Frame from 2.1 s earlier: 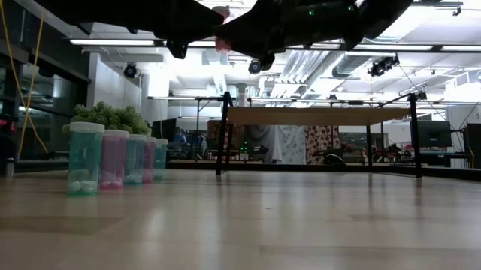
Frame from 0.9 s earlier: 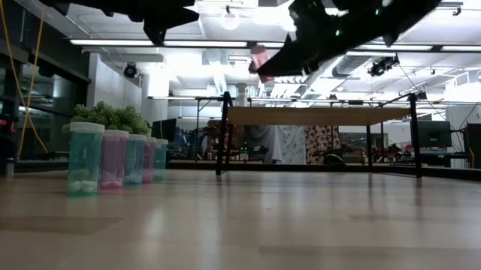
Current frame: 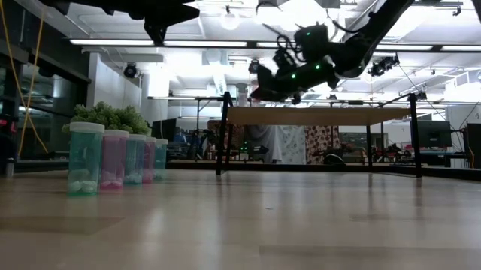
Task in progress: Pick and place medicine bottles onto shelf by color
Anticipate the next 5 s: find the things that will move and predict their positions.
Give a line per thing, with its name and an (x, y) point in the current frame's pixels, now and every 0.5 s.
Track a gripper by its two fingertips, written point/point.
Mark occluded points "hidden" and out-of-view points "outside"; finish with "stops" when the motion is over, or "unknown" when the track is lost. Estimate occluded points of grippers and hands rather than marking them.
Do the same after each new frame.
pink medicine bottle: (260, 92) (257, 103) (257, 103) (257, 103) (257, 103) (257, 103) hidden hidden hidden hidden hidden
robot's left gripper: (200, 15)/(198, 4) (200, 15)/(198, 4) (200, 15)/(198, 4) (200, 15)/(198, 4) (200, 15)/(198, 4) (200, 16)/(198, 5) (199, 22)/(196, 12) (181, 12)/outside stops
robot's right gripper: (251, 95)/(254, 96) (252, 108)/(256, 109) (251, 110)/(256, 111) (252, 111)/(257, 113) (252, 113)/(261, 115) (271, 106)/(281, 107) (245, 66)/(251, 70) (213, 120)/(220, 122) (164, 135)/(175, 142) (155, 139)/(167, 143) (156, 139)/(163, 142)

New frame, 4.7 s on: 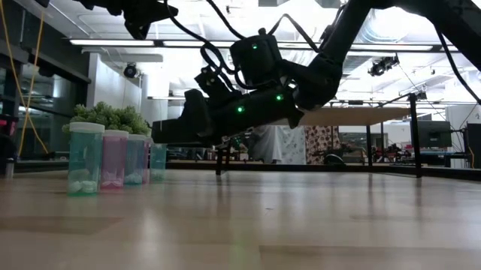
teal medicine bottle: (158, 160) (158, 160) (157, 160) (157, 160) (157, 160) (157, 160) (157, 160) (160, 159) (177, 154) (215, 145) (261, 137)
robot's right gripper: (155, 138)/(164, 142) (156, 139)/(163, 142) (155, 139)/(162, 143) (155, 138)/(161, 142) (155, 139)/(161, 142) (156, 139)/(161, 142) (156, 140)/(161, 142) (159, 132)/(163, 134) (169, 137)/(173, 138) (214, 119)/(215, 120) (255, 118)/(255, 118)

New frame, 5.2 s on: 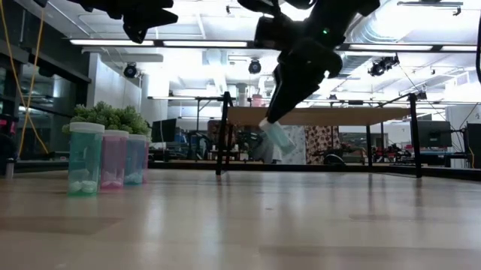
teal medicine bottle: (277, 136) (307, 103) (302, 40) (288, 57) (273, 74) (259, 91) (258, 96) (257, 101) stops
robot's right gripper: (268, 121)/(267, 121) (303, 84)/(303, 86) (307, 23)/(309, 27) (294, 41)/(296, 44) (257, 67)/(261, 69) (257, 80)/(262, 82) (255, 90)/(260, 92) (255, 89)/(260, 91) (254, 90)/(260, 93) (256, 84)/(267, 88) (273, 85)/(279, 91)

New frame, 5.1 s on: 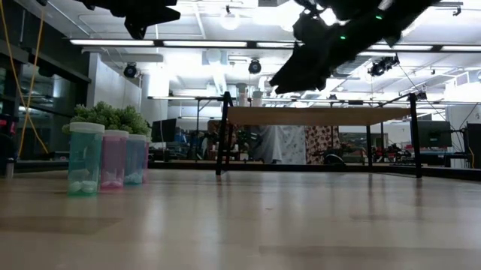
green medicine bottle: hidden hidden hidden hidden hidden hidden hidden hidden hidden (110, 115) (164, 37)
robot's left gripper: (181, 16)/(179, 6) (172, 36)/(166, 25) (148, 89)/(137, 83) (126, 130)/(116, 129) (126, 141)/(116, 143) (126, 143)/(116, 145) (129, 150)/(121, 156) (129, 150)/(122, 155) (126, 152)/(122, 155) (122, 129)/(117, 129) (169, 23)/(167, 18)
robot's right gripper: (270, 85)/(275, 92) (275, 67)/(274, 81) (275, 75)/(275, 88) stops

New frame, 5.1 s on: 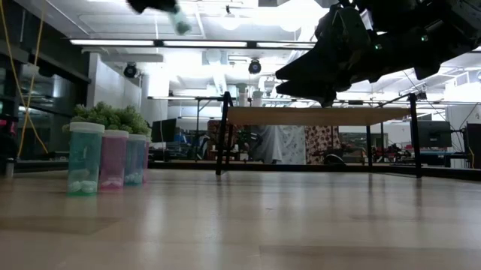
green medicine bottle: (177, 17) (252, 19) (259, 65) (261, 90) (260, 98) stops
robot's left gripper: (181, 14)/(180, 10) (249, 13)/(250, 10) (259, 68)/(261, 68) (258, 78)/(260, 77) (256, 91)/(258, 91) (254, 92)/(256, 93) (255, 89)/(258, 91) (255, 83)/(259, 85) (251, 54)/(256, 54) (239, 36)/(241, 29) (184, 70)/(181, 60)
robot's right gripper: (275, 76)/(275, 90) (275, 77)/(275, 90) (276, 77)/(275, 90) (275, 77)/(275, 91) (275, 78)/(275, 91) (275, 78)/(275, 91) (276, 79)/(275, 92) (276, 80)/(276, 93) (276, 81)/(276, 94) (280, 93)/(280, 105) (279, 91)/(280, 103)

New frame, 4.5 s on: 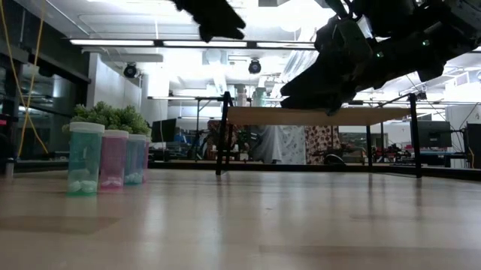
pink medicine bottle: (143, 160) (143, 160) (143, 160) (144, 160) (145, 160) (146, 160) (149, 159) (151, 158) (201, 93) (222, 65) (228, 73)
robot's left gripper: (239, 36)/(241, 29) (184, 70)/(181, 60) (156, 112)/(146, 112) (145, 130)/(135, 133) (145, 145)/(136, 149) (160, 146)/(151, 150) (162, 148)/(154, 151) (163, 147)/(158, 149) (209, 82)/(207, 84) (226, 55)/(227, 53) (231, 64)/(232, 63)
robot's right gripper: (280, 93)/(280, 105) (279, 91)/(280, 103) (279, 91)/(280, 102) (279, 92)/(280, 102) (279, 92)/(280, 102) (279, 92)/(280, 103) (279, 92)/(280, 103) (279, 92)/(280, 103) (274, 75)/(275, 87) (251, 49)/(251, 60) (212, 76)/(219, 82)

